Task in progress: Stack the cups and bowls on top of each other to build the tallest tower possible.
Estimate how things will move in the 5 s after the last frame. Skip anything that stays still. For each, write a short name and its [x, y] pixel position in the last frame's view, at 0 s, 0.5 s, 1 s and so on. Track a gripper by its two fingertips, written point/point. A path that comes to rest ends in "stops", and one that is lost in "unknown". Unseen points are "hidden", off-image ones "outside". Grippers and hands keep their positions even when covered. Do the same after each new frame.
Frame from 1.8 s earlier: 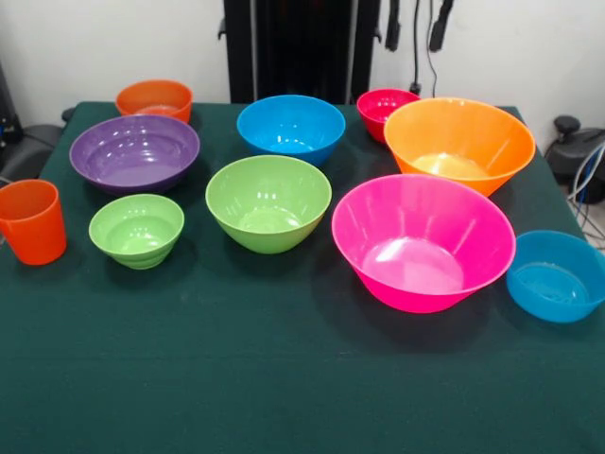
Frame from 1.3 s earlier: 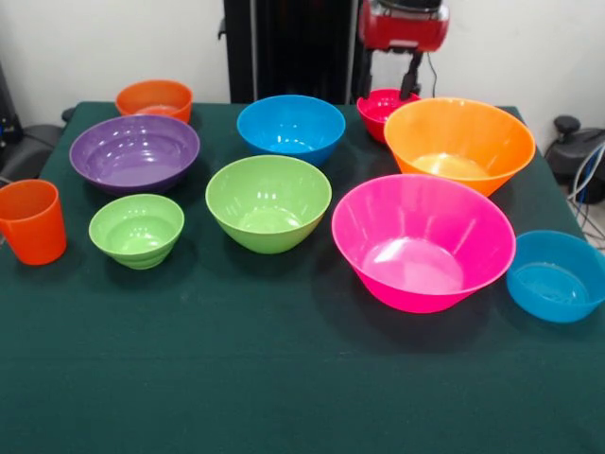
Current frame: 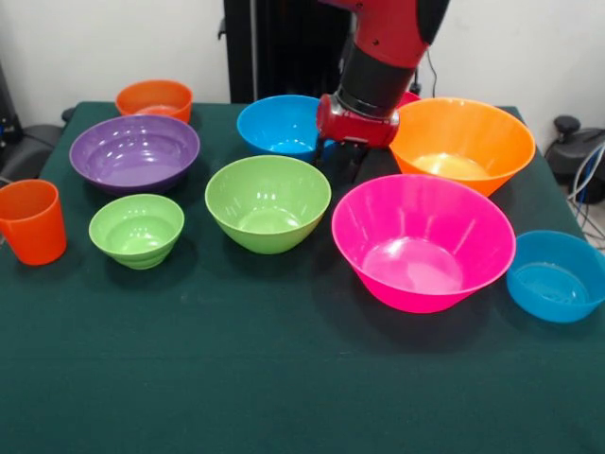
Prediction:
large green bowl: [268, 204] [266, 206] [262, 209] [254, 220] stops
robot gripper: [313, 175]/[351, 181] [300, 181]/[336, 188] [293, 179]/[329, 185] [297, 166]/[335, 178] [304, 156]/[342, 168] [308, 154]/[346, 165] [311, 154]/[352, 165] [317, 161]/[361, 170] [298, 176]/[344, 182] [269, 185]/[316, 188] [288, 195]/[334, 196]

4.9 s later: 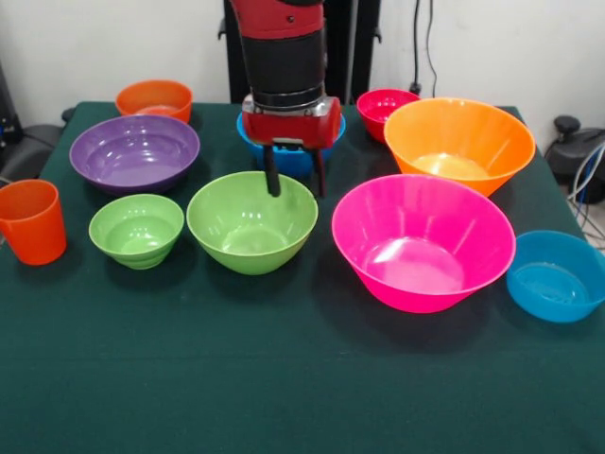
large pink bowl: [423, 243] [423, 243] [423, 243] [421, 238] [412, 220] [406, 217] [413, 221] [410, 223] [410, 223] [408, 221] [402, 216]
robot gripper: [275, 195]/[321, 196] [337, 196]/[381, 193] [385, 191]/[429, 184] [403, 193]/[446, 186] [387, 199]/[429, 193] [364, 206]/[406, 200] [340, 187]/[385, 182] [321, 160]/[370, 155] [320, 157]/[369, 152] [328, 172]/[373, 166] [325, 184]/[365, 176]

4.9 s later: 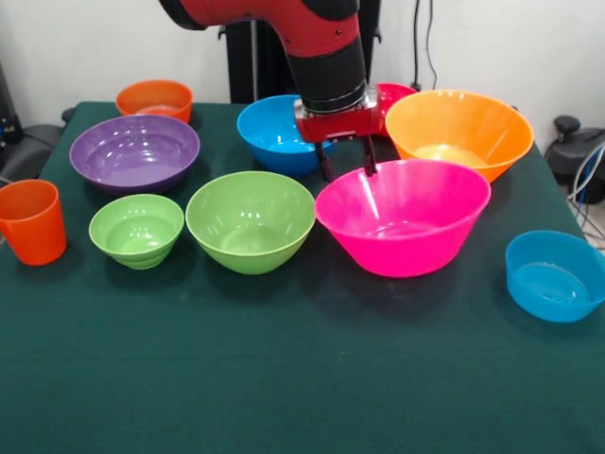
large pink bowl: [403, 218] [398, 210] [394, 208] [383, 201] [387, 215] [396, 220] [431, 209] [448, 179] [441, 177] [420, 193] [389, 209]
large green bowl: [251, 222] [248, 223] [244, 224] [236, 226] stops
robot gripper: [331, 184]/[372, 175] [302, 186]/[341, 182] [292, 189]/[333, 185] [281, 193]/[321, 189] [294, 195]/[333, 189] [340, 183]/[372, 179] [379, 172]/[392, 169] [375, 176]/[385, 174] [359, 179]/[370, 177] [336, 179]/[346, 177] [314, 173]/[325, 171]

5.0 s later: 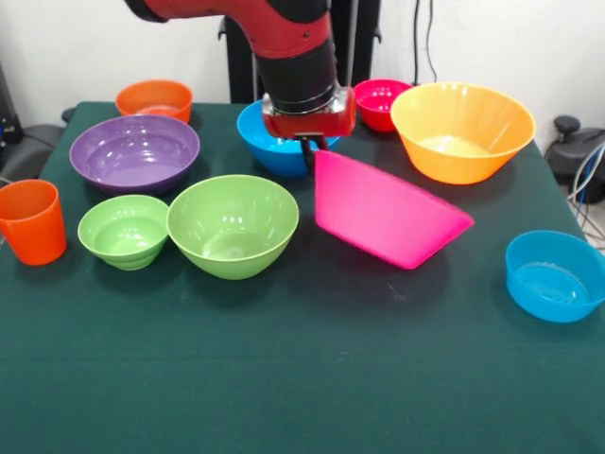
large pink bowl: [389, 209] [382, 197] [390, 188] [395, 179] [378, 167] [344, 151] [316, 158] [311, 165] [309, 149] [274, 132] [236, 162]
robot gripper: [314, 173]/[325, 171] [328, 148]/[337, 145] [341, 134]/[351, 130] [346, 124]/[355, 120] [329, 112]/[339, 108] [295, 97]/[306, 92] [270, 102]/[280, 98] [263, 112]/[274, 107] [255, 98]/[266, 94] [218, 82]/[229, 78] [185, 110]/[196, 105]

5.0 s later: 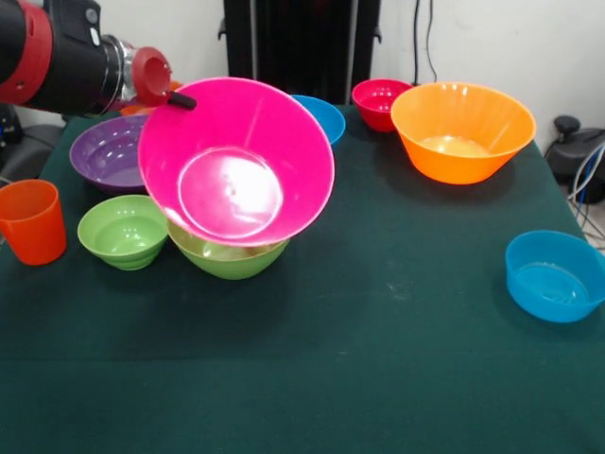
large pink bowl: [236, 162] [240, 173] [237, 183] [231, 197] stops
robot gripper: [185, 110]/[196, 105] [188, 124]/[198, 119] [186, 142]/[196, 138] [177, 168]/[191, 162] [160, 171]/[192, 161] [166, 153]/[198, 142] [168, 127]/[201, 112] [161, 123]/[198, 109] [149, 133]/[193, 123] [148, 138]/[199, 131] [143, 113]/[199, 111]

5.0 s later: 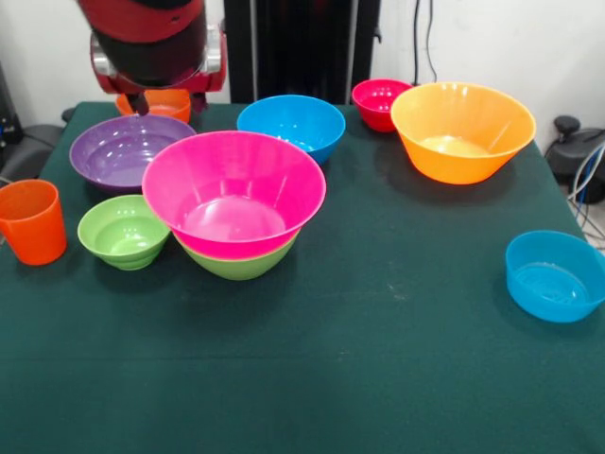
robot gripper: [143, 113]/[199, 111] [130, 117]/[191, 122] [106, 174]/[170, 180] [52, 201]/[118, 210] [1, 182]/[60, 193] [0, 171]/[36, 182] [5, 177]/[54, 186] [31, 179]/[89, 186] [38, 172]/[94, 180] [33, 175]/[88, 183] [35, 190]/[88, 199]

